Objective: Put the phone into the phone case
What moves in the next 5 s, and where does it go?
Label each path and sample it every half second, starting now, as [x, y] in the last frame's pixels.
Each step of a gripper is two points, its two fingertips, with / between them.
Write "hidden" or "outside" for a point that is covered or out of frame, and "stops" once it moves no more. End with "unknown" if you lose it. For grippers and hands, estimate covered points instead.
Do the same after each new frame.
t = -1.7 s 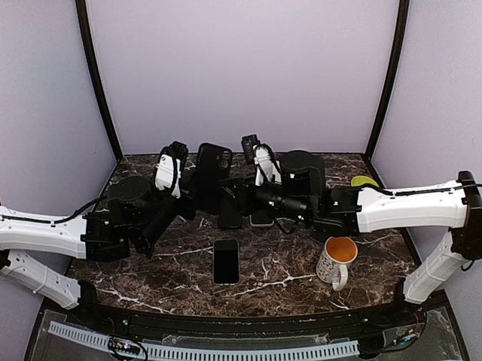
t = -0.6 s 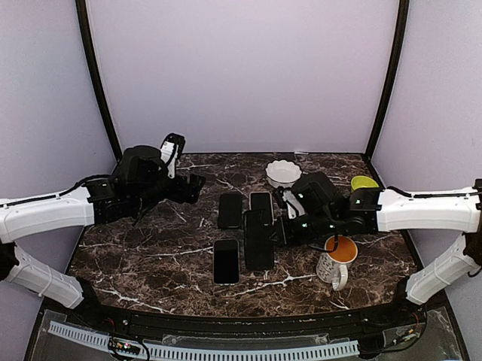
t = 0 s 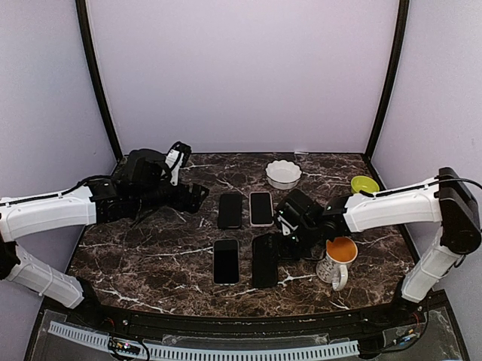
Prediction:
black phone with purple edge: hidden hidden hidden [326, 228] [326, 228] [324, 227] [320, 225] [314, 224] [306, 225] [301, 223] [297, 220]
robot's left gripper: [180, 181]/[207, 191] [179, 180]/[207, 191] [179, 180]/[207, 190] [179, 179]/[207, 190] [178, 177]/[206, 188] stops
robot's right gripper: [272, 259]/[274, 259] [272, 255]/[282, 255] [251, 235]/[277, 231] [303, 206]/[334, 210] [314, 210]/[340, 221] [318, 221]/[345, 229] [319, 221]/[341, 229] [297, 220]/[317, 221] [290, 228]/[317, 226] [293, 226]/[313, 226] [285, 216]/[307, 214]

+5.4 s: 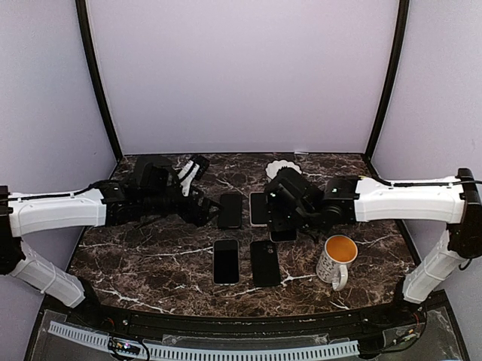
black phone with purple edge: [282, 220] [300, 209] [294, 214] [291, 218] [291, 221] [289, 223] [278, 233] [264, 245] [261, 250] stops
robot's left gripper: [203, 194]/[223, 209] [247, 222]/[257, 234] [250, 240]/[255, 248] [247, 243]/[248, 244] [243, 239]/[243, 239] [241, 236]/[246, 237] [215, 203]/[239, 208] [172, 183]/[201, 188] [175, 184]/[203, 188] stops
robot's right gripper: [269, 214]/[294, 210] [288, 210]/[311, 206] [282, 215]/[304, 210] [279, 221]/[301, 215] [279, 223]/[301, 217] [279, 224]/[301, 217] [271, 232]/[292, 224] [253, 247]/[273, 235] [248, 250]/[269, 238] stops

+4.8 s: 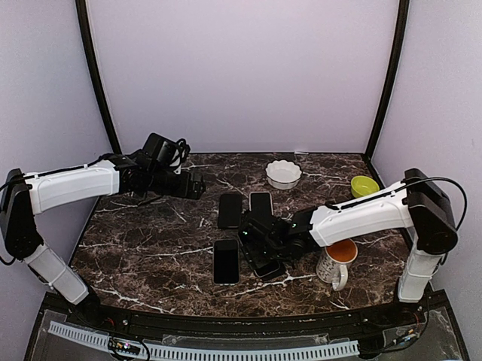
robot's right gripper: [247, 255]/[268, 244] [251, 251]/[272, 240] [253, 258]/[273, 247] [253, 258]/[273, 247] [251, 260]/[278, 246] [255, 243]/[277, 234] [278, 259]/[284, 257] [275, 265]/[284, 262] [252, 261]/[282, 249] [253, 269]/[282, 257] [255, 270]/[278, 260]

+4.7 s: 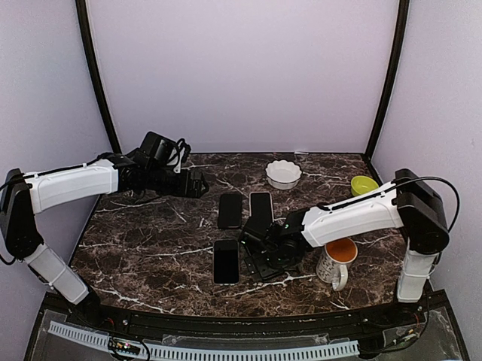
black phone case: [264, 257] [265, 256] [263, 248] [249, 209] [238, 203] [236, 200] [236, 221] [235, 239] [238, 240] [242, 228] [241, 215]
black phone with purple edge: [264, 256] [265, 255] [263, 247] [249, 208] [238, 202] [236, 200] [236, 221] [235, 239] [238, 240] [242, 228] [241, 215]
robot's left gripper: [181, 187]/[208, 189] [181, 187]/[207, 188] [188, 187]/[211, 188] [215, 193]/[227, 189] [224, 191]/[229, 189] [229, 190]/[230, 190] [233, 204]/[233, 205] [229, 225]/[227, 230] [229, 233]/[228, 238] [233, 221]/[227, 236] [234, 227]/[233, 230]
robot's right gripper: [254, 271]/[281, 260] [255, 270]/[278, 260] [259, 261]/[282, 252] [241, 225]/[267, 216] [226, 220]/[253, 208] [226, 218]/[253, 205] [232, 231]/[260, 208] [234, 238]/[243, 216] [229, 228]/[231, 224] [247, 205]/[248, 199] [242, 195]/[244, 189]

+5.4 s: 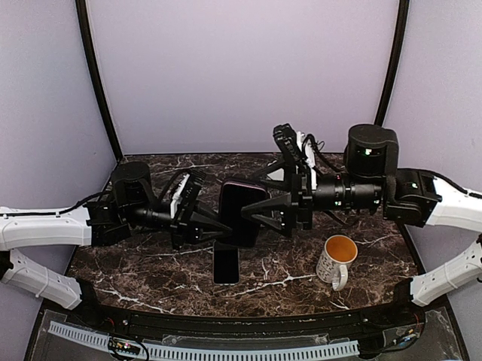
black phone case: [242, 213] [237, 221] [239, 235] [235, 237] [234, 227] [231, 220] [228, 227] [219, 211] stops
black phone with purple edge: [242, 213] [237, 221] [239, 235] [235, 237] [234, 227] [231, 220] [228, 227] [219, 211] stops
robot's left gripper: [231, 226]/[230, 230] [225, 229]/[225, 234] [226, 235]/[225, 239] [230, 230]/[230, 234] [228, 223]/[228, 227] [225, 218]/[224, 222] [225, 218]/[224, 222] [215, 199]/[213, 202] stops
robot's right gripper: [243, 212]/[250, 179] [234, 228]/[239, 192] [233, 217]/[233, 213] [229, 219]/[229, 215] [238, 228]/[243, 199] [242, 202]/[242, 200] [236, 209]/[237, 205] [233, 222]/[236, 211] [227, 219]/[232, 204] [227, 200]/[228, 196] [223, 211]/[227, 202]

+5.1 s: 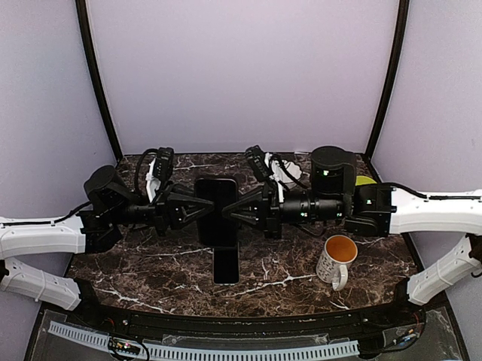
black phone case: [217, 212] [243, 223] [267, 251] [262, 257] [264, 258] stops
black phone with purple edge: [217, 212] [243, 223] [267, 251] [262, 257] [264, 258] stops
robot's left gripper: [214, 202]/[213, 205] [211, 173]/[218, 192] [202, 171]/[217, 187] [202, 173]/[217, 188] [202, 173]/[217, 189] [201, 172]/[217, 188] [185, 167]/[211, 180] [125, 164]/[155, 161] [81, 188]/[108, 179] [99, 190]/[126, 190] [115, 194]/[140, 198]
robot's right gripper: [225, 210]/[225, 209] [250, 220]/[251, 219] [269, 249]/[272, 249] [263, 251]/[268, 252] [269, 255]/[278, 256] [268, 247]/[282, 247] [282, 172]/[310, 172] [358, 163]/[382, 171] [376, 186]/[401, 193] [372, 194]/[397, 199] [368, 188]/[393, 190]

